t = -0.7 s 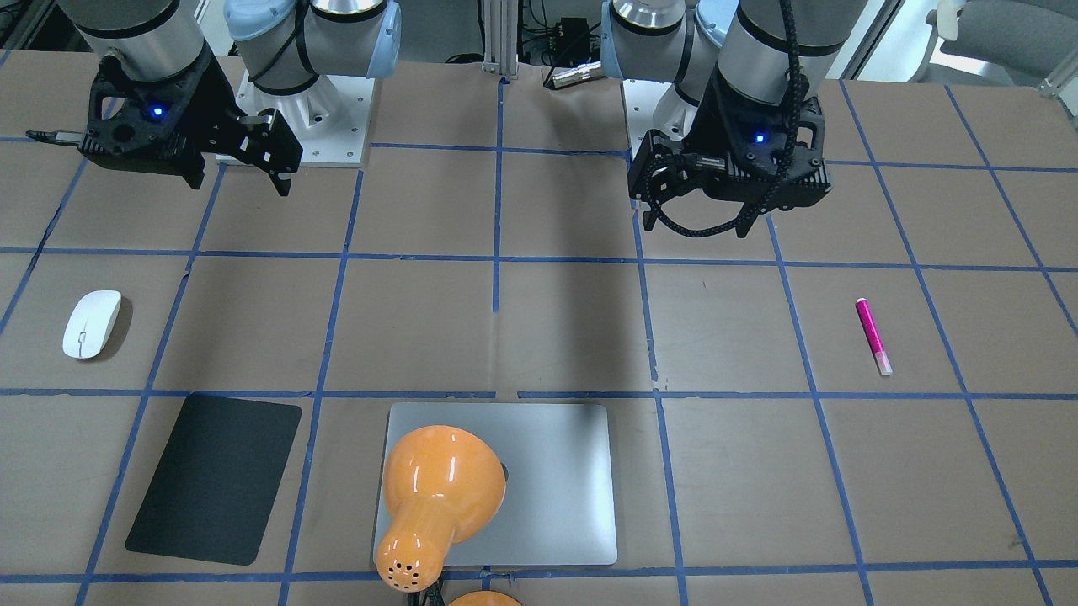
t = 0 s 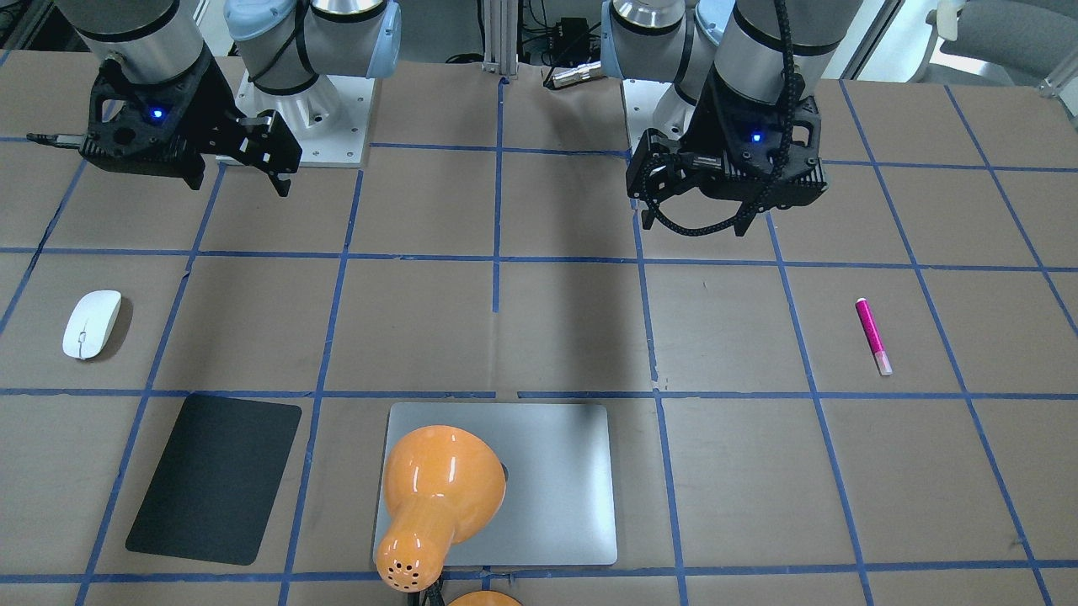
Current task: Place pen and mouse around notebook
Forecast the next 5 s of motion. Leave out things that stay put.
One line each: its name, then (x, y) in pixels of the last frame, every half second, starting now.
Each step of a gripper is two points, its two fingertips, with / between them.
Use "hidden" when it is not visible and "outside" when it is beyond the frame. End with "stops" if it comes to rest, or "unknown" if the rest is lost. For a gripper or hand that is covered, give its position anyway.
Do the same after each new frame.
pink pen: (873, 337) (873, 337) (873, 337) (873, 337) (873, 337) (873, 337) (872, 335) (871, 331) (805, 311) (729, 290) (605, 288)
robot's left gripper: (733, 230)/(650, 224) (767, 234)/(684, 230) (855, 245)/(780, 246) (917, 264)/(852, 257) (931, 309)/(873, 303) (906, 336)/(856, 334) (894, 343)/(862, 343) (876, 341)/(867, 341) (835, 315)/(826, 316) (738, 297)/(730, 301) (611, 293)/(605, 300)
robot's right gripper: (284, 190)/(205, 184) (259, 197)/(179, 187) (146, 209)/(71, 192) (72, 266)/(7, 249) (73, 298)/(6, 291) (97, 319)/(34, 316) (108, 329)/(48, 326) (119, 329)/(61, 327) (124, 328)/(67, 326) (118, 330)/(77, 328) (110, 331)/(73, 329)

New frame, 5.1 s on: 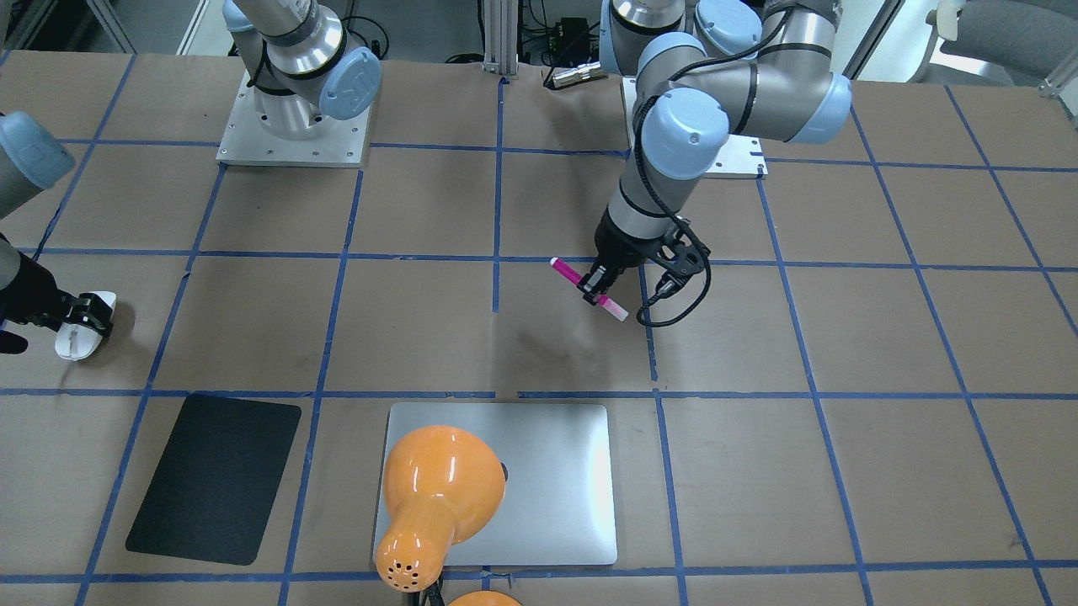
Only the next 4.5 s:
pink pen: (588, 288) (552, 301) (516, 314) (504, 321) stops
white computer mouse: (84, 327) (98, 368) (112, 410) (154, 442) (202, 471) (213, 477) stops
robot's left gripper: (598, 294)/(592, 301) (536, 309)/(533, 318) (521, 316)/(518, 325) (509, 325)/(506, 334) (515, 314)/(500, 353) (570, 293)/(525, 326) (656, 260)/(590, 272) (707, 209)/(630, 213) (717, 224)/(637, 225) (719, 224)/(639, 225)
robot's right gripper: (107, 332)/(70, 330) (83, 357)/(41, 355) (127, 409)/(83, 406) (202, 459)/(158, 454) (232, 480)/(189, 474) (240, 478)/(176, 469) (246, 410)/(174, 402) (252, 250)/(171, 243) (264, 199)/(182, 193) (270, 196)/(188, 191)

